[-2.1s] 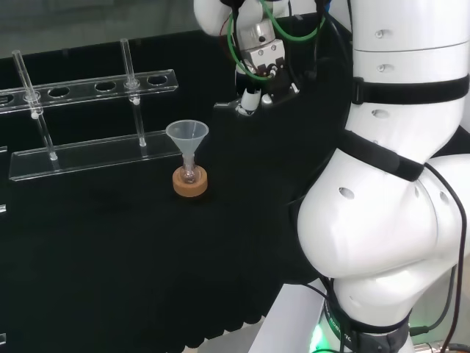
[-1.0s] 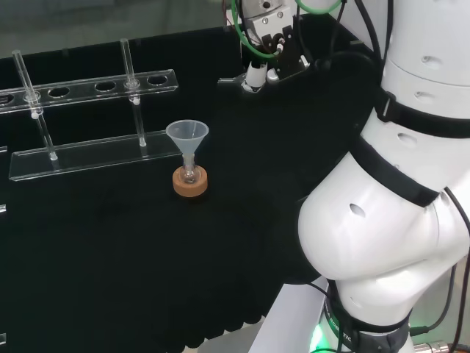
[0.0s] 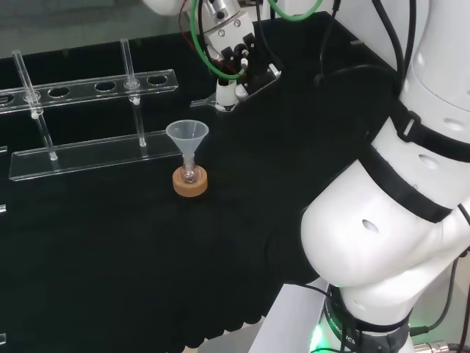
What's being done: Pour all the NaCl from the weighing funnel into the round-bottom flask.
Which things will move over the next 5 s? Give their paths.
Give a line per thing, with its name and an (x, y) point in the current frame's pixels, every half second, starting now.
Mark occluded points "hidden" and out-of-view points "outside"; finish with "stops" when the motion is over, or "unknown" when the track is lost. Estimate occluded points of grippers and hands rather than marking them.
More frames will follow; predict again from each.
glass weighing funnel: (213, 101) (212, 109) (211, 112) stops
robot's hand: (233, 110) (232, 116) (231, 119) (230, 119) (236, 120) (234, 118) (232, 115) (230, 112) stops

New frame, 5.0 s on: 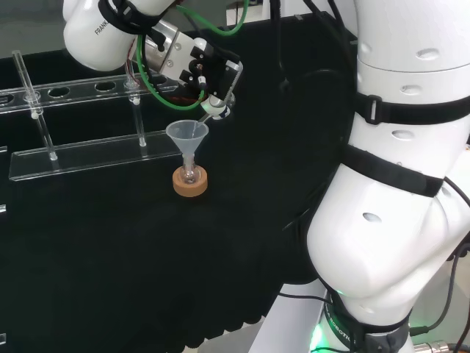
glass weighing funnel: (212, 114) (211, 115) (209, 115) (209, 116) (207, 115) (205, 113) (203, 114) (202, 114) (201, 112) (202, 111) (205, 109)
robot's hand: (231, 109) (230, 108) (228, 108) (228, 108) (226, 105) (223, 103) (220, 103) (218, 101) (219, 99) (220, 99) (222, 102)

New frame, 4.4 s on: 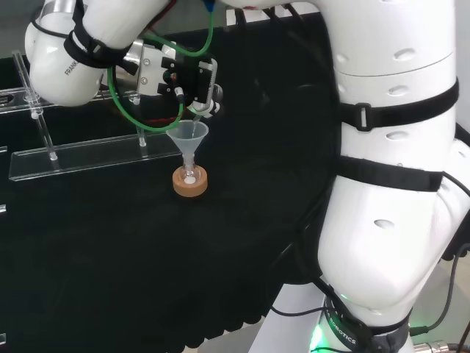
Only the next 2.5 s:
glass weighing funnel: (201, 111) (204, 109) (207, 107) (209, 104) (211, 100) (211, 98)
robot's hand: (220, 99) (222, 102) (227, 101) (231, 102) stops

